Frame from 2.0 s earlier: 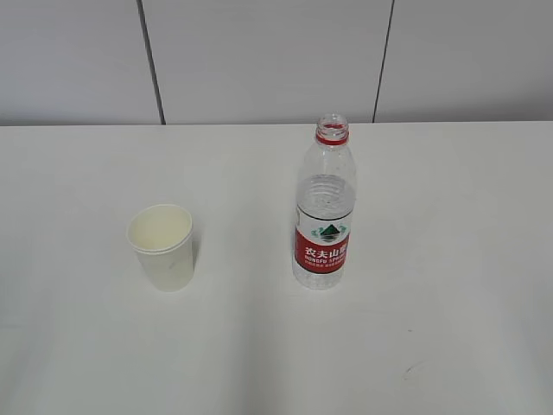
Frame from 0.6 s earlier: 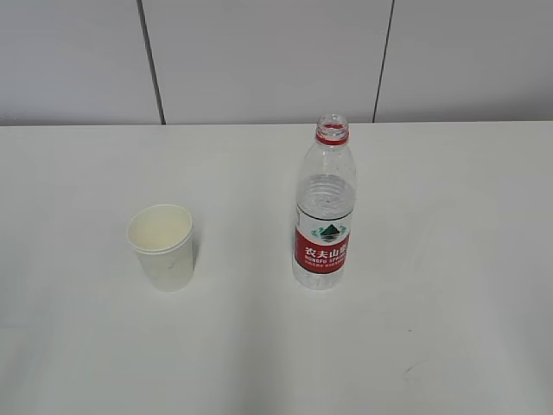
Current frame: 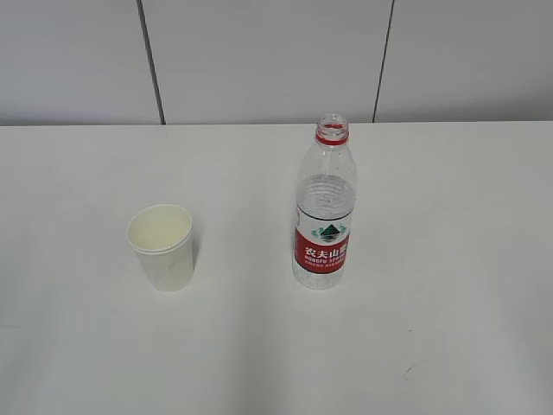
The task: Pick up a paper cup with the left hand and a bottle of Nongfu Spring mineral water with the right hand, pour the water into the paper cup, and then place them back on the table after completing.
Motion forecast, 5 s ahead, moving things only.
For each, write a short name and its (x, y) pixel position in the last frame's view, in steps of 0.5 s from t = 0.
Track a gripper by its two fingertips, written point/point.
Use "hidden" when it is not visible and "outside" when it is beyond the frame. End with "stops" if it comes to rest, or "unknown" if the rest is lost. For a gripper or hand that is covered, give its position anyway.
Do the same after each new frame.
robot's left gripper: outside outside outside outside outside outside outside outside outside outside outside/(32, 207)
robot's right gripper: outside outside outside outside outside outside outside outside outside (524, 195)/outside (478, 218)/(530, 191)

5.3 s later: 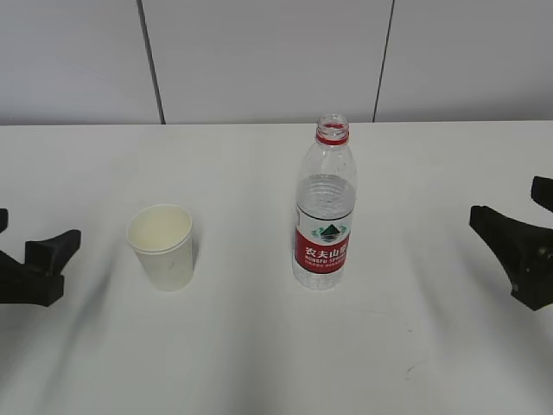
white paper cup: (162, 247) (162, 247) (162, 247) (163, 247) (165, 244) (168, 241) (171, 238) (173, 240) stops
robot's left gripper: (21, 220)/(70, 232) (89, 255)/(128, 273) (118, 257)/(154, 275) (144, 245)/(176, 266) (156, 238)/(187, 259) (159, 244)/(184, 262) (171, 235)/(193, 254) (177, 239)/(197, 259) stops
robot's right gripper: (477, 218)/(529, 191) (477, 220)/(528, 193) (477, 220)/(528, 193) (477, 220)/(528, 193) (477, 220)/(528, 193) (477, 220)/(528, 193) (455, 240)/(501, 207) (401, 255)/(433, 218) (356, 266)/(382, 230) (338, 260)/(367, 226) (324, 263)/(350, 228)

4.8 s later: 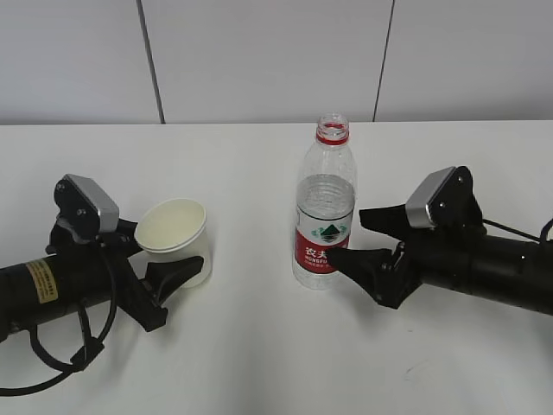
white paper cup: (175, 242) (175, 242) (175, 243) (177, 244) (178, 239) (191, 241) (207, 249) (223, 256) (231, 253) (239, 250) (248, 253)
clear water bottle with red label: (325, 206) (325, 206) (324, 206) (327, 203) (335, 186) (340, 167) (344, 154) (346, 141) (341, 150) (336, 160) (336, 167)
robot's left gripper: (177, 239)/(198, 260) (177, 239)/(198, 260) (177, 240)/(198, 260) (179, 243)/(199, 263) (180, 234)/(200, 254) (212, 243)/(230, 270) (208, 252)/(228, 278) (226, 252)/(245, 277) (236, 252)/(251, 282) (239, 257)/(253, 288) (246, 243)/(260, 275)
robot's right gripper: (331, 260)/(358, 225) (312, 255)/(337, 219) (297, 253)/(321, 218) (302, 248)/(321, 219) (314, 225)/(333, 197) (333, 191)/(352, 156) (339, 181)/(354, 142) (340, 179)/(351, 139) (336, 202)/(343, 160) (341, 203)/(342, 160) (349, 191)/(347, 149)

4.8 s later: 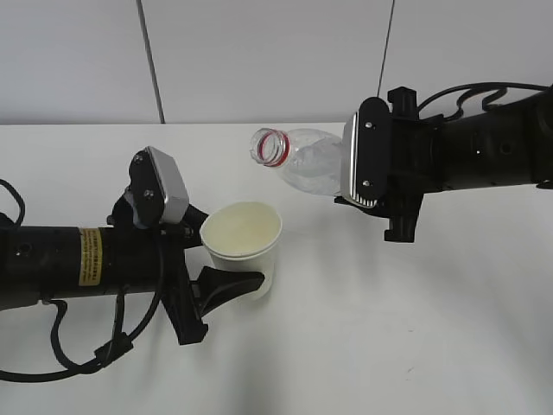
white paper cup: (243, 249) (254, 257) (261, 260) (263, 261) (272, 278) (279, 274) (281, 270) (281, 270) (281, 270) (282, 266) (286, 260)
clear water bottle with red label: (334, 164) (339, 169) (345, 176) (350, 181) (352, 179) (354, 177) (355, 176) (356, 176) (360, 177) stops
robot's left gripper: (244, 243)/(258, 274) (257, 250)/(270, 284) (262, 254)/(277, 286) (264, 254)/(279, 286) (276, 269)/(290, 303) (280, 262)/(295, 295) (281, 263)/(295, 296) (281, 263)/(295, 296) (281, 263)/(295, 296) (281, 262)/(296, 295) (286, 252)/(301, 284)
robot's right gripper: (340, 195)/(341, 152) (352, 193)/(348, 151) (361, 194)/(353, 153) (368, 194)/(357, 154) (373, 191)/(361, 151) (377, 188)/(366, 148) (377, 188)/(366, 148) (377, 188)/(366, 148) (382, 185)/(369, 147) stops

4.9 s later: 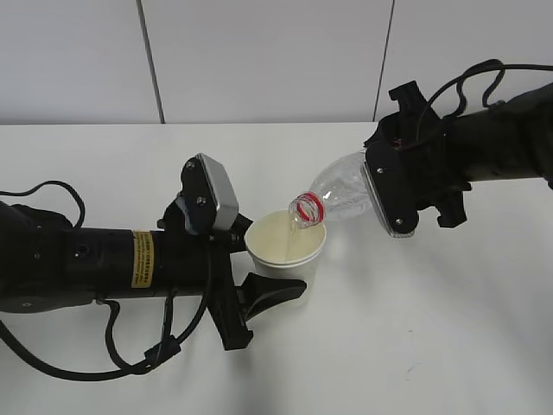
white paper cup: (285, 259) (288, 267) (289, 273) (289, 276) (289, 277) (289, 278) (289, 278) (289, 278) (288, 272) (283, 259) (273, 241)
clear water bottle with red label: (363, 179) (364, 180) (367, 181) (369, 181) (369, 181) (369, 181) (369, 181) (369, 181) (365, 178) (355, 158) (344, 143)
robot's left gripper: (286, 251)/(301, 282) (289, 261)/(302, 295) (291, 267)/(302, 302) (291, 267)/(302, 303) (290, 268)/(302, 304) (290, 268)/(302, 304) (290, 268)/(302, 304) (290, 269)/(302, 304) (289, 267)/(301, 302) (284, 252)/(299, 283) (273, 237)/(292, 261)
robot's right gripper: (385, 182)/(369, 145) (389, 180)/(372, 144) (391, 178)/(373, 143) (393, 177)/(374, 142) (393, 177)/(374, 142) (393, 177)/(374, 142) (393, 177)/(375, 142) (393, 176)/(375, 142) (389, 179)/(371, 144) (370, 187)/(372, 148) (347, 187)/(363, 155)

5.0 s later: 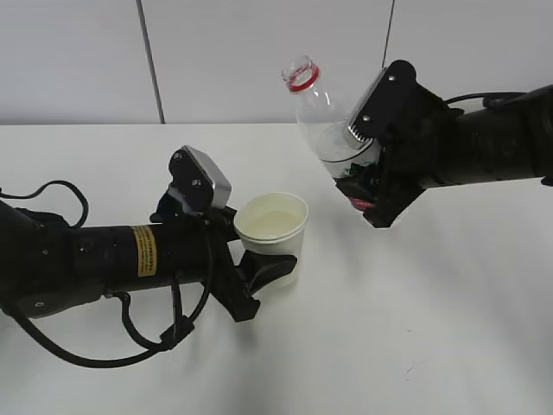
white paper cup: (272, 239) (266, 230) (238, 205) (227, 206) (228, 213) (230, 227) (235, 233) stops
clear water bottle with red label: (343, 143) (338, 128) (321, 117) (327, 125) (363, 138) (379, 152) (377, 164) (374, 173) stops
robot's left gripper: (272, 234)/(292, 258) (266, 226)/(288, 246) (238, 203)/(261, 218) (224, 201)/(246, 218) (228, 209)/(250, 225) (231, 222)/(253, 237) (232, 233)/(255, 250) (221, 238)/(247, 256) (214, 248)/(240, 269) (205, 242)/(230, 262) (199, 241)/(223, 265)
robot's right gripper: (344, 186)/(361, 155) (326, 169)/(346, 145) (305, 158)/(327, 137) (306, 163)/(329, 147) (335, 166)/(362, 156) (354, 183)/(382, 172) (351, 192)/(378, 181) (349, 203)/(376, 191) (348, 203)/(375, 192) (354, 228)/(398, 216) (386, 274)/(432, 261)

